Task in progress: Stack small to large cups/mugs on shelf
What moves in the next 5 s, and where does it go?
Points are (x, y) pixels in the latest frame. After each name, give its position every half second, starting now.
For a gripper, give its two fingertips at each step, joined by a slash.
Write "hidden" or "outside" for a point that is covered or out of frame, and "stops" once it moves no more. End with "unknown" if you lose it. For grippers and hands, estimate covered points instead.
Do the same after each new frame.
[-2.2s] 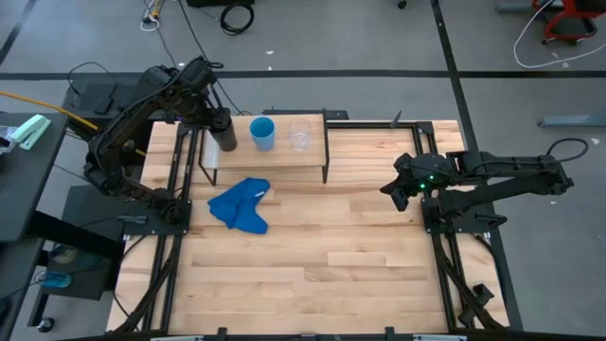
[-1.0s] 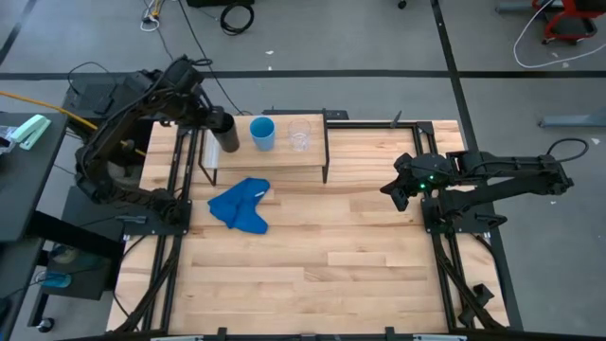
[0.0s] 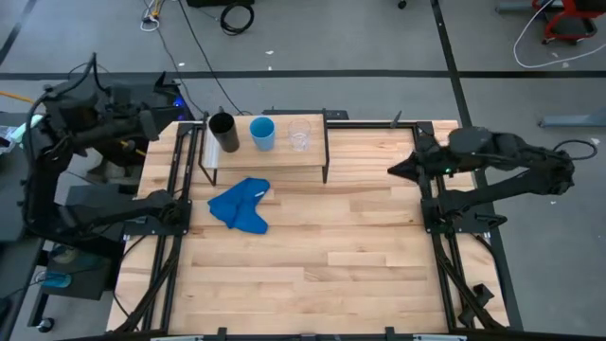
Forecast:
left gripper: (176, 117)/(185, 109) (188, 130)/(197, 122) (222, 181)/(230, 171) (241, 252)/(249, 240) (249, 268)/(254, 256) (227, 245)/(232, 232) (202, 226)/(208, 214) (182, 206)/(187, 196) (168, 200)/(174, 190) (160, 191)/(166, 181) (169, 199)/(175, 190)
right gripper: (387, 170)/(388, 172) (395, 158)/(396, 161) (401, 194)/(402, 196) (414, 244)/(417, 247) (425, 244)/(428, 247) (433, 228)/(436, 231) (446, 211)/(450, 213) (463, 196)/(467, 198) (468, 190)/(472, 192) (468, 190)/(472, 192) (456, 200)/(459, 202)

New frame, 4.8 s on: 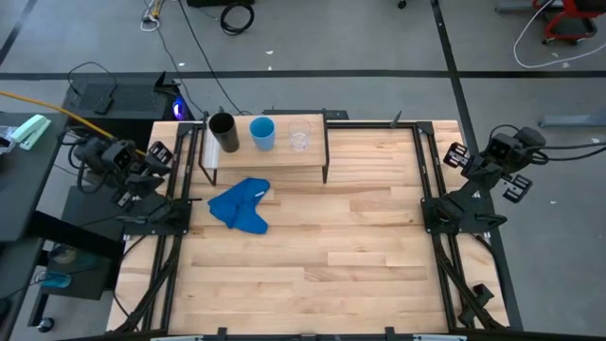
left gripper: (158, 189)/(165, 179) (185, 216)/(191, 207) (196, 220)/(204, 211) (202, 225)/(209, 216) (214, 238)/(219, 228) (219, 242)/(223, 233) stops
right gripper: (468, 190)/(472, 192) (438, 214)/(441, 217) (429, 221)/(431, 224) (423, 225)/(426, 228) (402, 234)/(404, 236) (392, 238)/(393, 240) stops

